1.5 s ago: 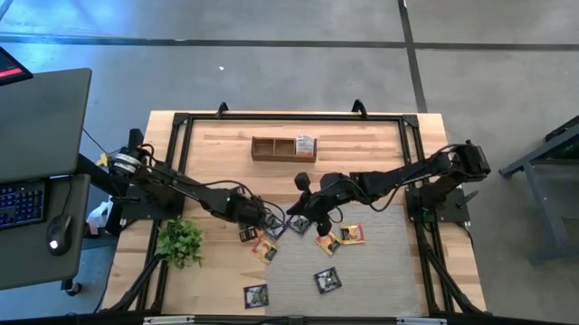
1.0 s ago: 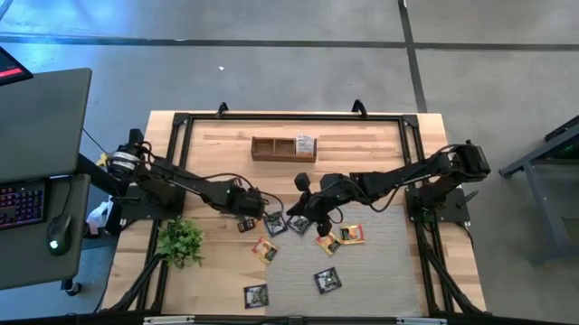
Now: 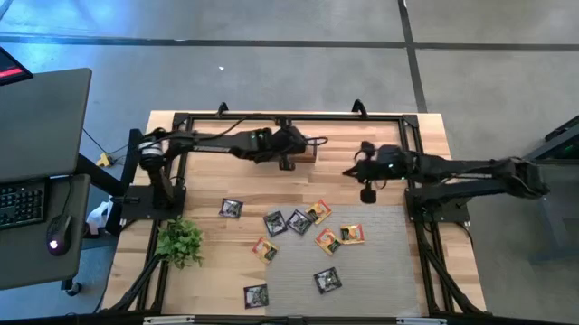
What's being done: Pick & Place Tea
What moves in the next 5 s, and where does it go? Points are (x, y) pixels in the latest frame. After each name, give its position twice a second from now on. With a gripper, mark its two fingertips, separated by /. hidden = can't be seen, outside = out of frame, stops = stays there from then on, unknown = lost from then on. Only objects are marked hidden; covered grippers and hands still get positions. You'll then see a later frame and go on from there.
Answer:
robot's left gripper: (297, 137)/(297, 137) (302, 135)/(302, 136) (303, 133)/(303, 140) (265, 136)/(269, 144) (260, 163)/(263, 171) stops
robot's right gripper: (342, 174)/(342, 174) (348, 166)/(348, 166) (345, 167)/(345, 166) (337, 169)/(337, 166) (315, 202)/(314, 195) (312, 214)/(309, 208) (311, 212)/(310, 211) (295, 170)/(295, 170) (291, 202)/(290, 198) (282, 206)/(282, 199) (276, 213)/(276, 207)

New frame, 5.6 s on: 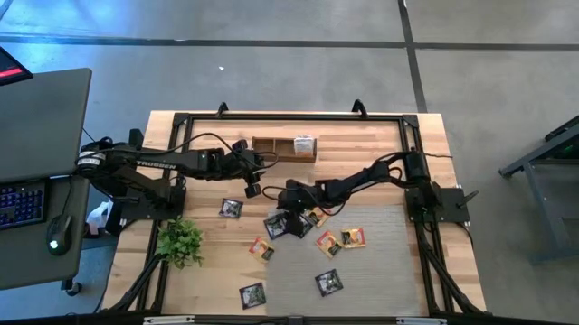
black tea packet: (276, 226) (275, 225) (274, 224) (280, 163) (283, 139) stops
robot's right gripper: (276, 217)/(276, 210) (277, 221)/(277, 214) (280, 216)/(280, 215) (286, 152)/(286, 152) (287, 135)/(287, 135) (286, 135)/(287, 132) (283, 164)/(283, 158) (306, 220)/(304, 214) (310, 247)/(308, 242) (323, 267)/(320, 261) (334, 287)/(329, 274)

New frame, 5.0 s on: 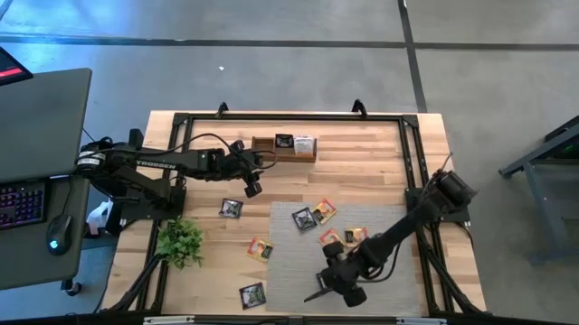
black tea packet: (329, 280) (329, 281) hidden hidden hidden hidden hidden hidden (282, 144) stops
robot's left gripper: (260, 163)/(263, 171) (260, 163)/(264, 171) (260, 163)/(263, 171) (261, 166)/(264, 174) (261, 165)/(264, 173) (261, 165)/(264, 173) (261, 166)/(264, 173) (260, 166)/(263, 174) (253, 169)/(256, 176) (226, 199)/(230, 205) (219, 203)/(225, 208)
robot's right gripper: (334, 287)/(329, 274) (336, 279)/(332, 273) (321, 243)/(320, 241) (302, 151)/(301, 150) (293, 143)/(291, 143) (291, 140)/(289, 140) (291, 144)/(287, 143) (292, 143)/(286, 141) (287, 141)/(282, 137) (282, 203)/(280, 195) (277, 215)/(274, 207)

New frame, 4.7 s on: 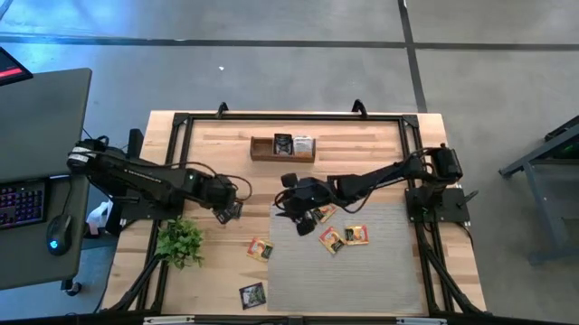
black tea packet: (231, 209) (232, 209) (234, 208) (257, 185) (266, 179) (267, 179) (270, 177) (276, 165) (282, 142) stops
robot's left gripper: (220, 201)/(225, 207) (223, 205)/(229, 209) (227, 205)/(229, 207) (250, 180)/(252, 181) (257, 173)/(258, 174) (258, 174)/(260, 176) (256, 175)/(259, 179) (251, 173)/(256, 182) stops
robot's right gripper: (276, 214)/(273, 206) (277, 214)/(274, 206) (272, 203)/(270, 194) (270, 179)/(272, 172) (266, 180)/(267, 173) (267, 177)/(268, 176) (271, 175)/(271, 175) (280, 156)/(280, 156) (289, 140)/(289, 140) (292, 146)/(292, 146) (290, 143)/(287, 138)

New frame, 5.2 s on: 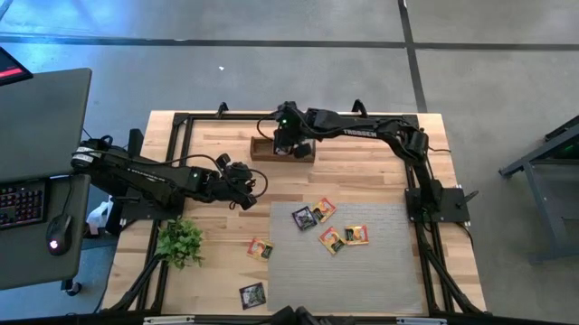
black tea packet: (304, 218) (304, 218) (304, 218) (304, 218) (304, 218) (304, 217) (303, 219) (304, 229) stops
robot's left gripper: (250, 170)/(255, 179) (250, 173)/(255, 182) (253, 181)/(257, 191) (254, 187)/(257, 197) (256, 187)/(260, 196) (258, 187)/(261, 196) (265, 187)/(269, 196) (280, 200)/(283, 209) (291, 211)/(292, 220) (301, 211)/(303, 220) (301, 221)/(303, 229)
robot's right gripper: (286, 135)/(283, 128) (298, 150)/(297, 145) (316, 206)/(315, 199) (303, 232)/(302, 225) (314, 226)/(312, 219) (317, 224)/(316, 223) (311, 226)/(311, 225) (310, 226)/(310, 226) (312, 235)/(312, 235) stops

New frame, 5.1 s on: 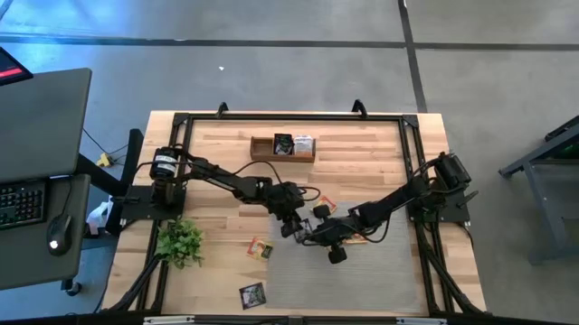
black tea packet: (303, 231) (302, 231) (302, 231) (299, 224) (291, 205) (280, 180) (278, 175) (277, 175) (280, 168) (296, 141) (284, 144)
robot's left gripper: (300, 222)/(302, 230) (297, 222)/(299, 229) (296, 227)/(297, 230) (297, 225)/(297, 225) (273, 182)/(273, 182) (268, 178)/(268, 178) (270, 177)/(270, 177) (269, 177)/(269, 178) (264, 174)/(267, 180) (257, 169)/(263, 179) (253, 166)/(259, 175)
robot's right gripper: (313, 237)/(313, 237) (314, 237)/(314, 237) (313, 236)/(313, 236) (310, 236)/(309, 234) (306, 222)/(306, 215) (284, 188)/(286, 179) (281, 183)/(282, 177) (282, 180)/(282, 179) (282, 176)/(282, 176) (292, 147)/(292, 146) (293, 145)/(293, 145)

